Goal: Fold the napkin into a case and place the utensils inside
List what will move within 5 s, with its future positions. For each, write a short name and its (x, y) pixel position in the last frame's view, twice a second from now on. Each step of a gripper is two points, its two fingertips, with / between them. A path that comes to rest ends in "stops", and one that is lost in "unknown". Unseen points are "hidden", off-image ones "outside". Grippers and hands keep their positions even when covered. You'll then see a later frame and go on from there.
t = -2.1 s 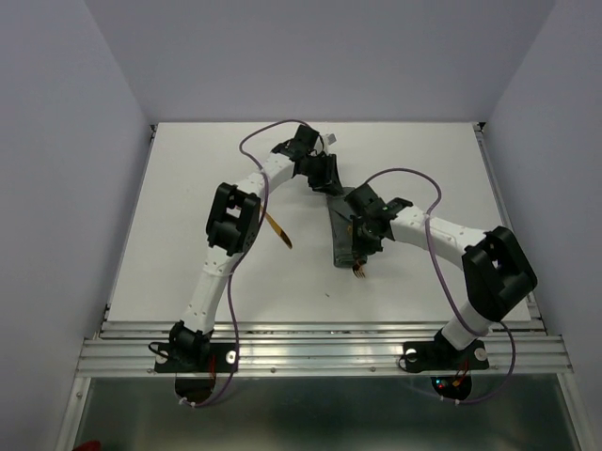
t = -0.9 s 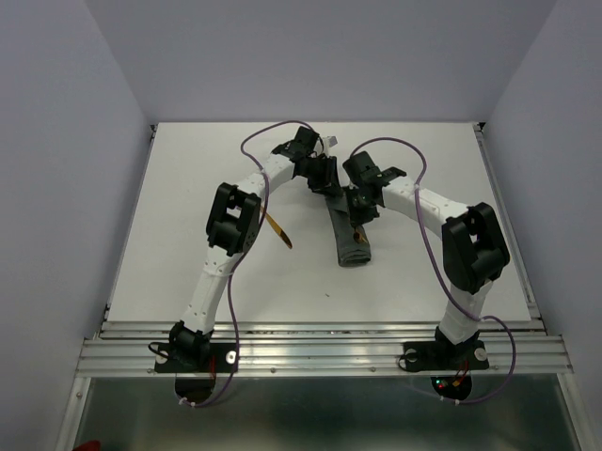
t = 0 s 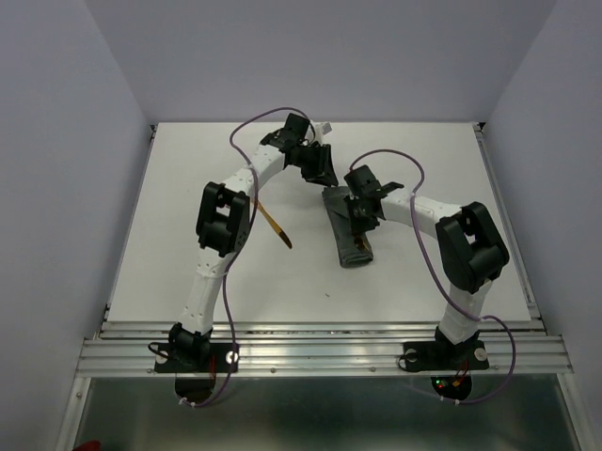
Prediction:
robot's left gripper: (331, 184)/(337, 183) (329, 184)/(335, 182) (328, 190)/(334, 189) (328, 190)/(334, 189) (328, 190)/(334, 189) (328, 189)/(333, 188) (327, 178)/(334, 177) (334, 199)/(340, 197) (335, 199)/(341, 197) (334, 203)/(340, 202) (334, 204)/(340, 203)
robot's right gripper: (353, 231)/(358, 230) (357, 228)/(357, 228) (359, 224)/(359, 224) (355, 218)/(358, 217) (357, 218)/(358, 218) (359, 218)/(359, 218) (363, 215)/(363, 215) (358, 223)/(367, 221) (358, 221)/(364, 219) stops

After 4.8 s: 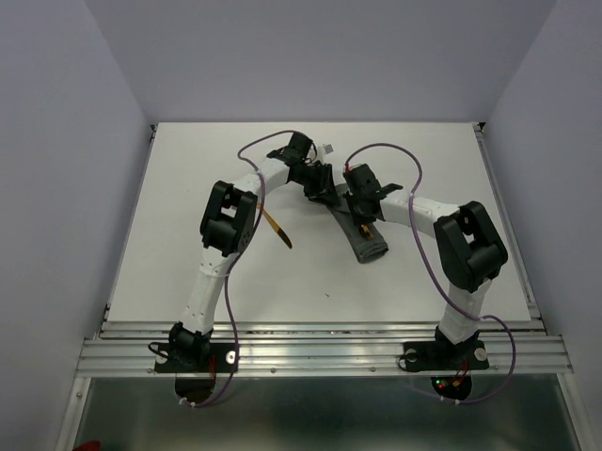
gold knife: (270, 221) (270, 221) (270, 221) (270, 221) (270, 221) (270, 221) (270, 221) (270, 221) (270, 221) (270, 221) (282, 234)
robot's left gripper: (334, 204)/(340, 203) (334, 205)/(339, 204) (334, 205)/(339, 204) (334, 205)/(339, 204) (333, 204)/(339, 203) (332, 196)/(338, 195) (330, 183)/(336, 182) (283, 192)/(291, 190) (235, 201)/(246, 197) (197, 203)/(208, 196) (205, 205)/(215, 198)
robot's right gripper: (360, 220)/(361, 220) (362, 216)/(363, 216) (363, 217)/(363, 217) (360, 221)/(367, 217) (368, 218)/(372, 217) (372, 252)/(372, 252) (368, 233)/(369, 233) (362, 243)/(362, 243) (285, 200)/(305, 196) (257, 213)/(276, 205) (281, 225)/(282, 225)

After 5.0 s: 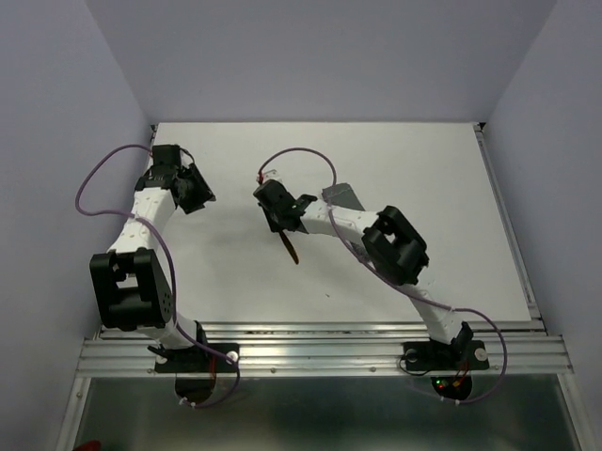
gold knife: (282, 234) (323, 263) (331, 269) (326, 271) (332, 263) (340, 254) (360, 241) (368, 241) (369, 246) (370, 252) (366, 247)
robot's left gripper: (204, 205)/(214, 198) (217, 203)/(227, 197) (242, 204)/(253, 200) (255, 200)/(266, 197) (265, 196)/(275, 193) (269, 193)/(279, 190) (301, 180)/(311, 178) (317, 183)/(326, 181) (318, 192)/(327, 190) stops
robot's right gripper: (278, 223)/(279, 223) (322, 255)/(325, 254) (321, 262)/(329, 259) (318, 264)/(323, 262) (325, 260)/(326, 260) (338, 246)/(339, 245) (358, 230)/(359, 230) (366, 233)/(367, 233) (365, 238)/(365, 238) (367, 245)/(368, 245) (362, 239)/(363, 238)

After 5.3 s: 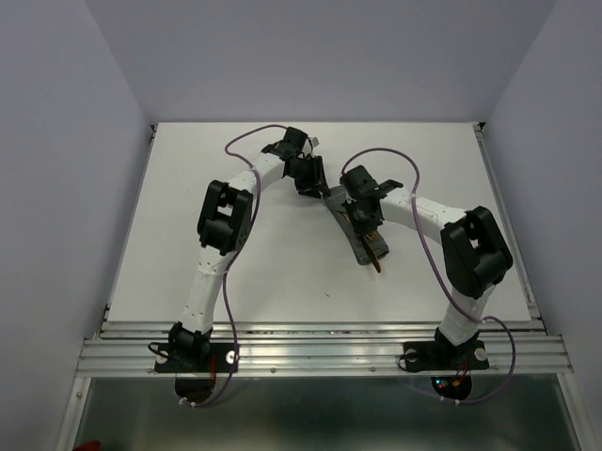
gold knife: (363, 242) (361, 237) (357, 230) (354, 224) (353, 223) stops
robot's left gripper: (321, 197)/(330, 194) (322, 197)/(331, 194) (324, 197)/(332, 195) (324, 198)/(332, 195) (324, 197)/(333, 195) (324, 197)/(333, 195) (323, 195)/(332, 193) (321, 186)/(329, 184) (311, 181)/(319, 179) (314, 182)/(317, 181) (330, 184)/(333, 183)
robot's right gripper: (360, 234)/(361, 234) (355, 228)/(356, 228) (352, 222)/(353, 222) (349, 218)/(350, 218) (347, 215)/(348, 215) (344, 215)/(350, 213) (357, 215)/(358, 215) (352, 201)/(352, 201) (345, 206)/(345, 206) (351, 191)/(360, 192) (372, 202)/(385, 205)

